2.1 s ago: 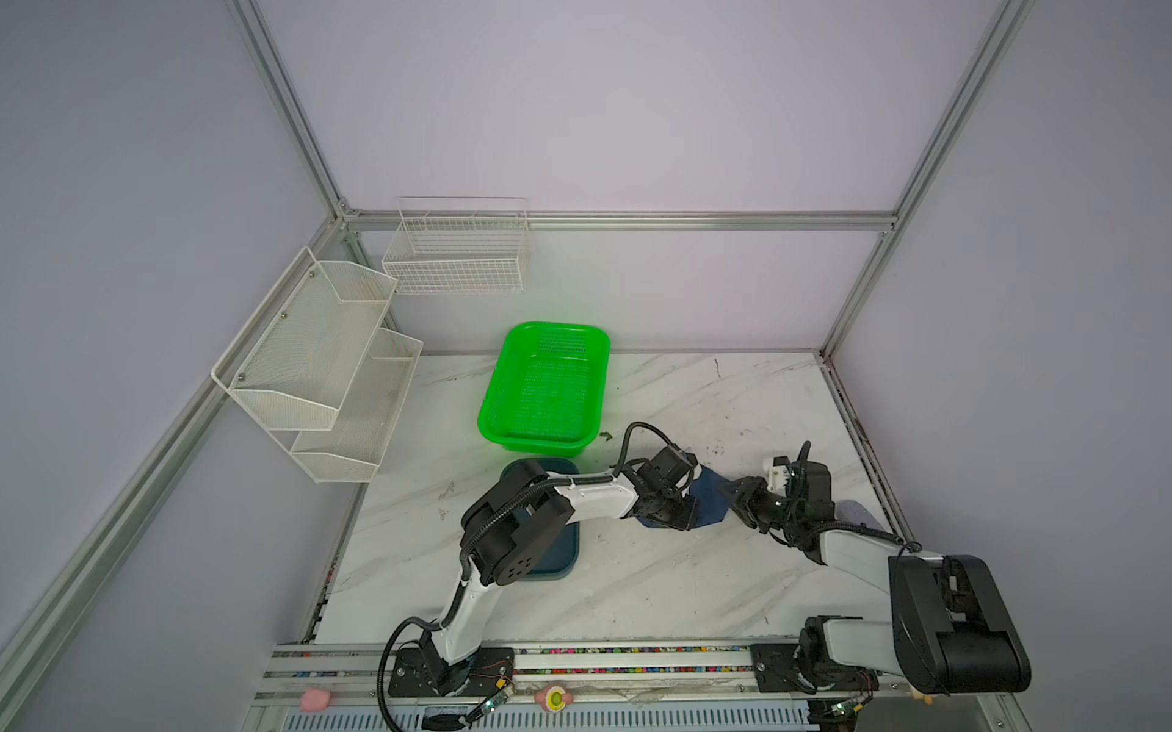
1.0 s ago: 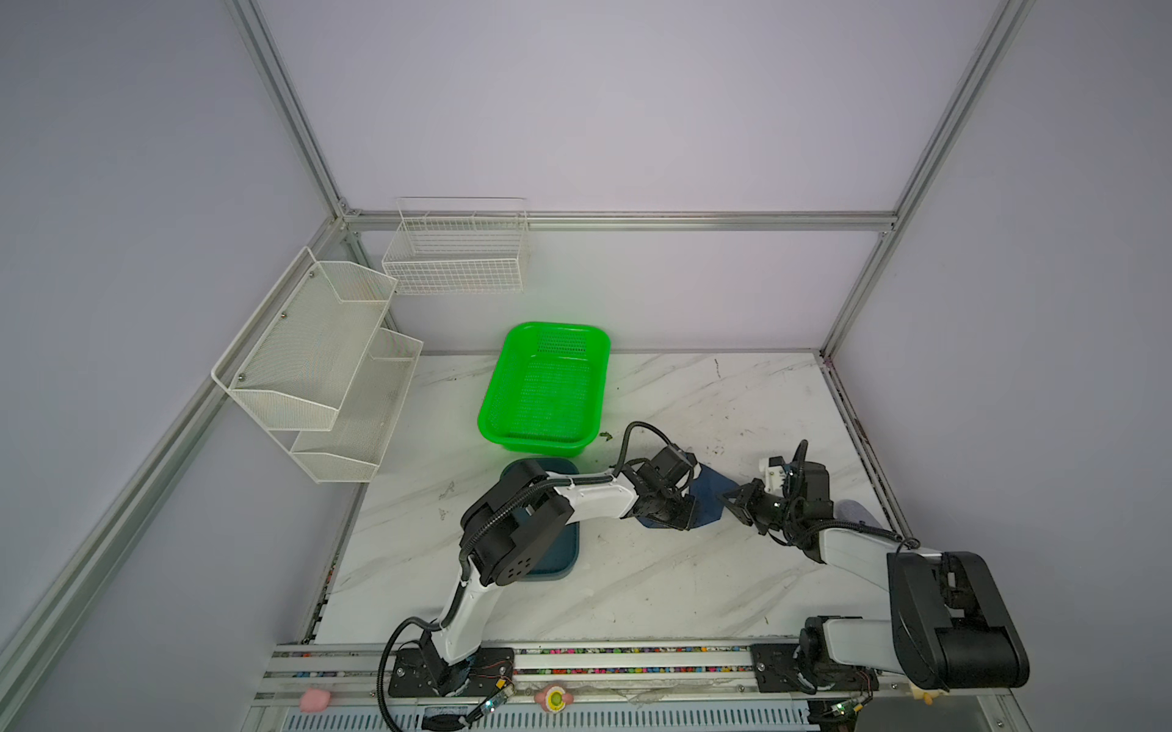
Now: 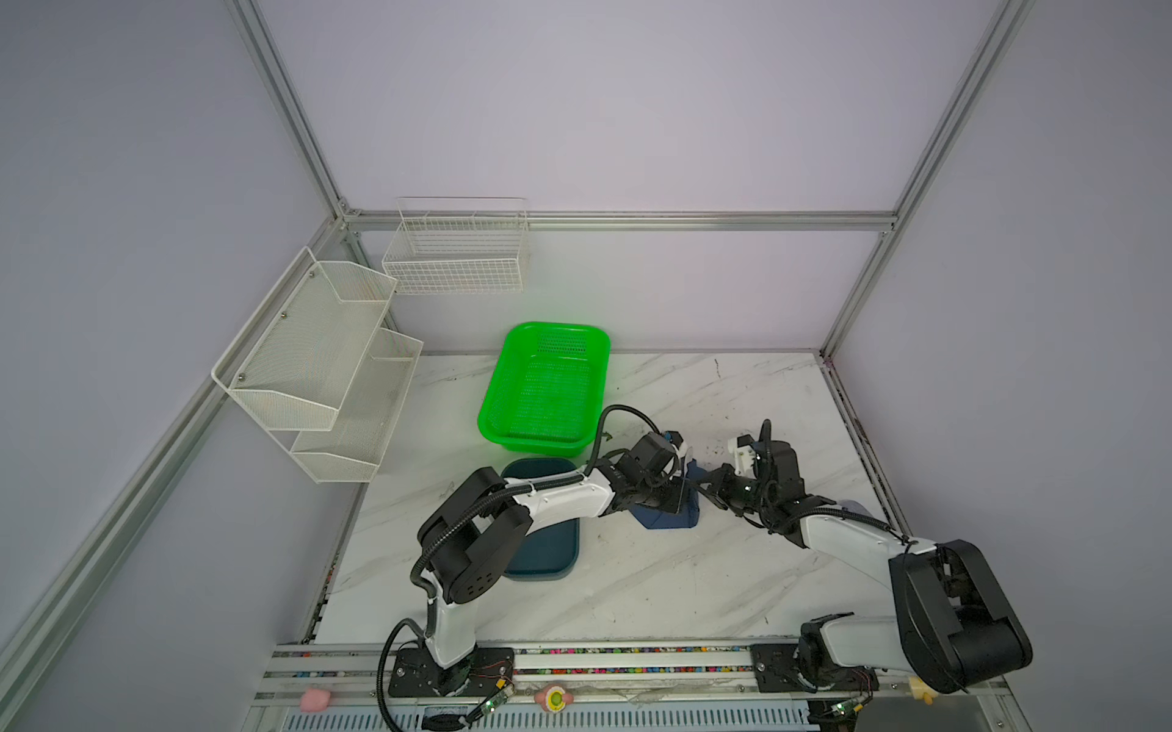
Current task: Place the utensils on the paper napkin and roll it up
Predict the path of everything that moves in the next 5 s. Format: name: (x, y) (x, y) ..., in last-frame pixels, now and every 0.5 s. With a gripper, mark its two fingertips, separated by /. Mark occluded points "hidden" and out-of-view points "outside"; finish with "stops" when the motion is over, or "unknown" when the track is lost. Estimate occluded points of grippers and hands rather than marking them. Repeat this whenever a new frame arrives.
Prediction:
robot's left gripper: (686, 498)/(687, 498) (650, 477)/(669, 478) (647, 493)/(667, 490) (651, 487)/(671, 482) (655, 484)/(672, 479) (657, 489)/(666, 486) (665, 481)/(666, 481) (662, 479)/(663, 479) (655, 486)/(656, 486) stops
robot's right gripper: (691, 482)/(692, 483) (675, 489)/(677, 491) (667, 494)/(672, 497) (663, 494)/(671, 498) (663, 495)/(671, 499) (663, 495)/(671, 499) (686, 475)/(695, 480) (699, 494)/(705, 498) (692, 505)/(699, 510) (690, 508)/(699, 513) (685, 517)/(695, 522)

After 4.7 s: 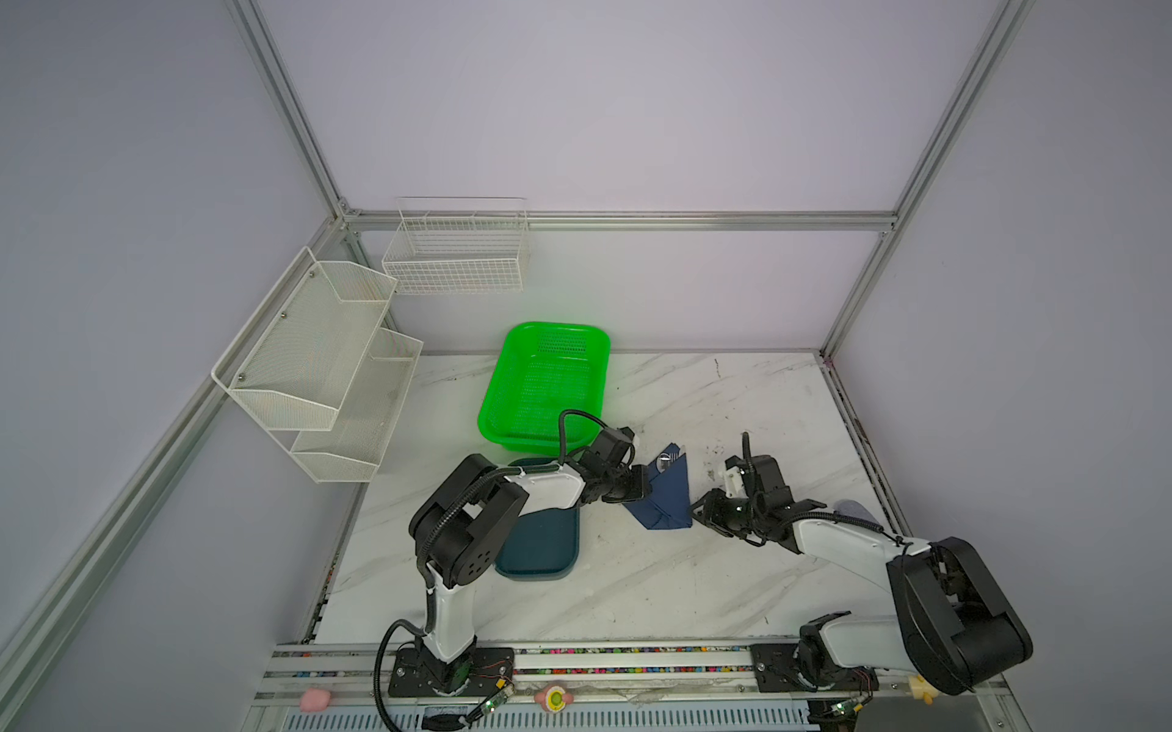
robot's right gripper: (687, 511)/(697, 516) (685, 515)/(695, 520) (679, 507)/(682, 509) (679, 518)/(682, 519) (675, 513)/(677, 514) (671, 525)/(674, 525) (674, 504)/(676, 505) (687, 520)/(689, 520) (691, 521)/(692, 521) (693, 523)/(695, 523) (689, 506)/(692, 507)

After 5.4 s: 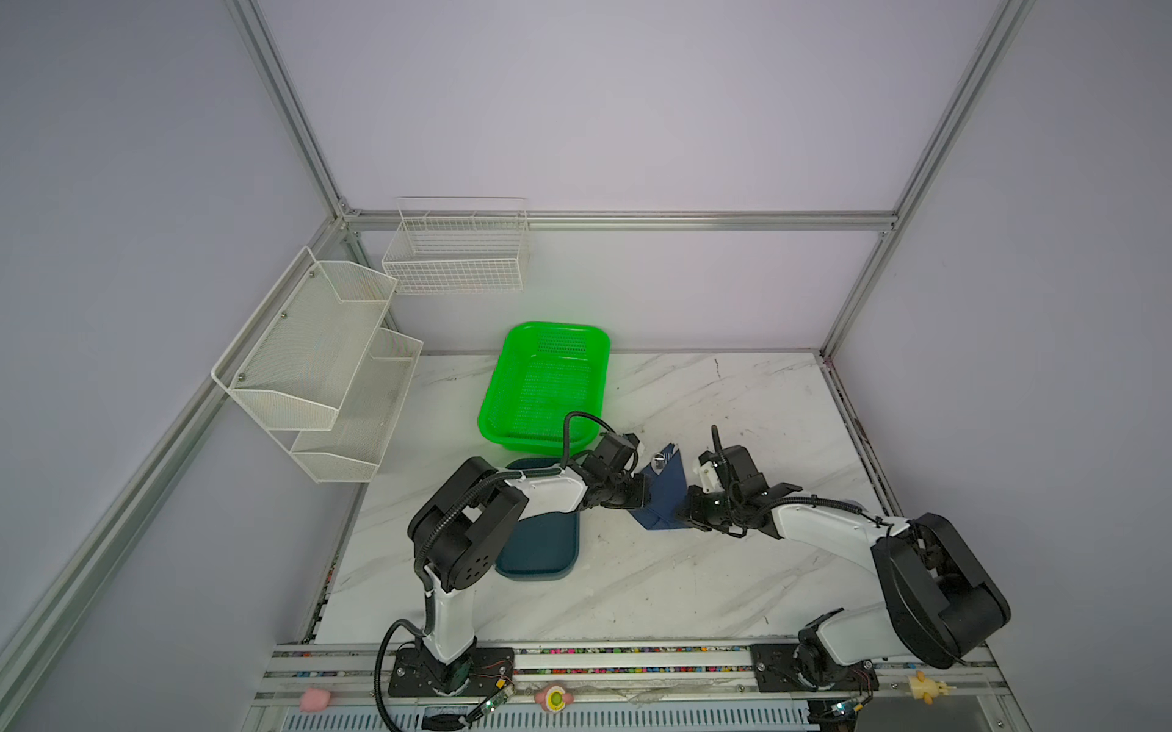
robot's left gripper: (649, 498)/(650, 498) (646, 501)/(647, 501) (646, 502)/(647, 502) (651, 497)/(652, 497) (651, 497)/(652, 497) (632, 480)/(653, 480) (612, 493)/(634, 491) (612, 503)/(631, 501) stops

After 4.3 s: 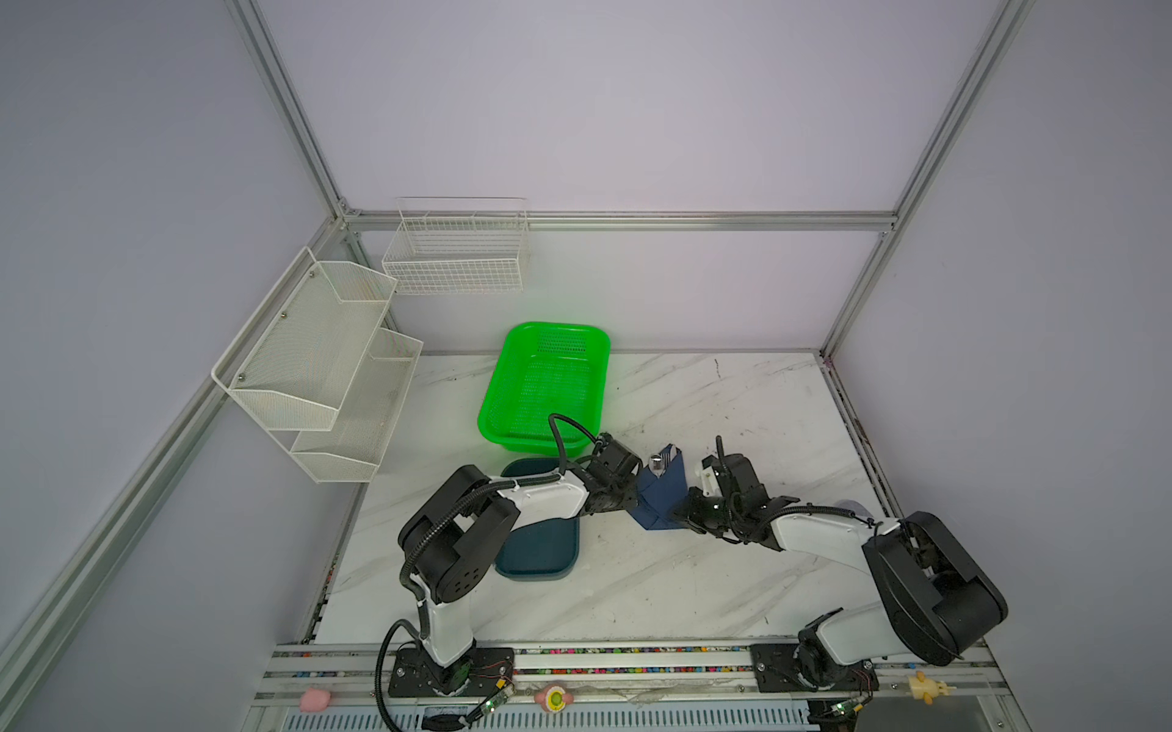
robot's left gripper: (617, 496)/(631, 494) (610, 500)/(623, 497) (619, 497)/(622, 496) (628, 487)/(628, 487) (635, 479)/(638, 478) (621, 493)/(637, 490) (609, 499)/(626, 495) (617, 494)/(627, 491) (625, 492)/(626, 492) (635, 482)/(636, 482) (644, 490)/(644, 490)

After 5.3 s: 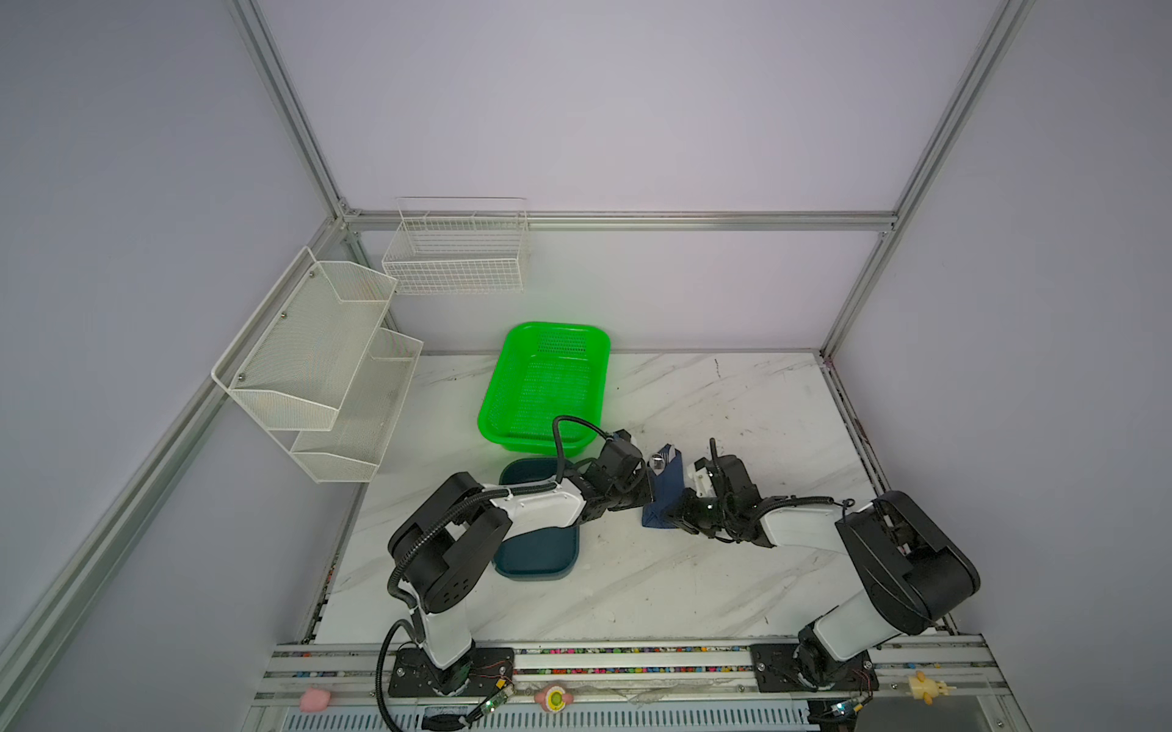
robot's left gripper: (652, 489)/(653, 488) (664, 485)/(665, 485) (672, 481)/(673, 481) (673, 478)/(674, 477) (673, 480)/(673, 480) (684, 484)/(684, 484) stops
robot's right gripper: (661, 515)/(663, 516) (660, 514)/(663, 516) (660, 514)/(662, 515) (663, 507)/(665, 508) (668, 511)/(670, 513) (665, 512)/(667, 513) (673, 508)/(676, 509) (676, 514)/(678, 515) (676, 514)/(678, 515) (682, 499)/(695, 507) (675, 501)/(690, 513)

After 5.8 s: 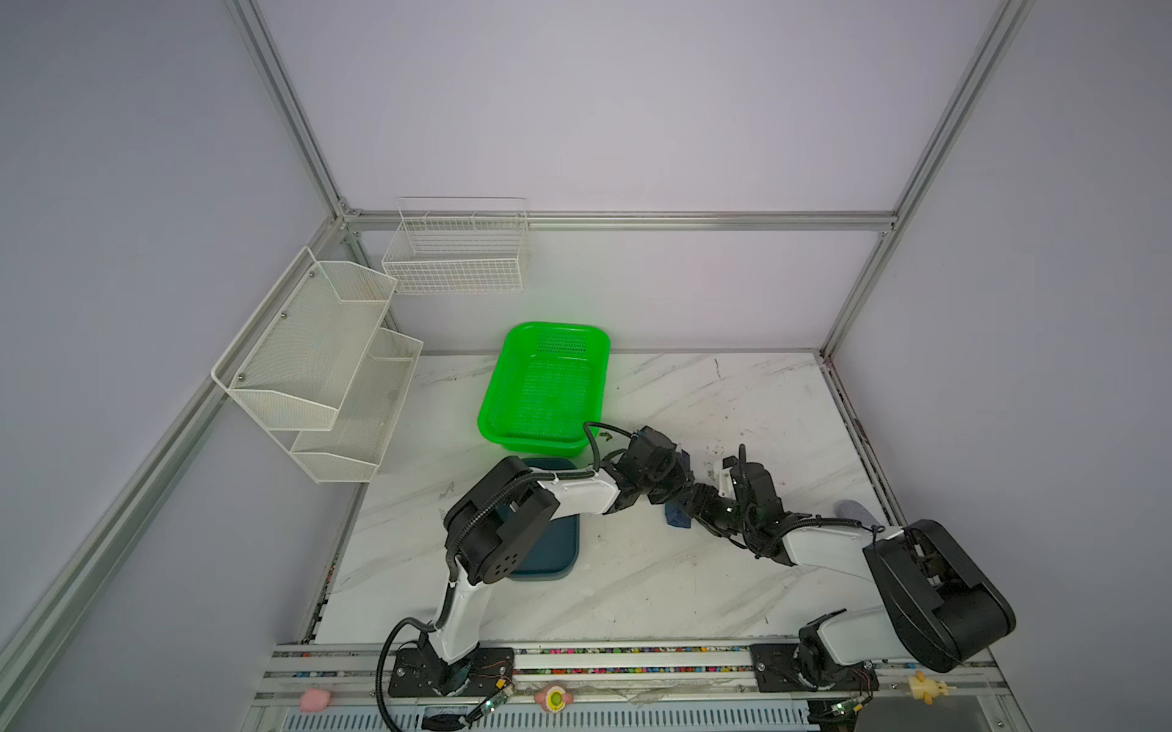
robot's left gripper: (693, 479)/(695, 479) (688, 489)/(697, 483) (661, 462)/(677, 455) (656, 486)/(672, 480) (662, 495)/(675, 490) (667, 498)/(675, 496) (668, 498)/(675, 496) (668, 498)/(675, 496) (668, 498)/(676, 495) (662, 502)/(677, 498) (663, 521)/(679, 517)

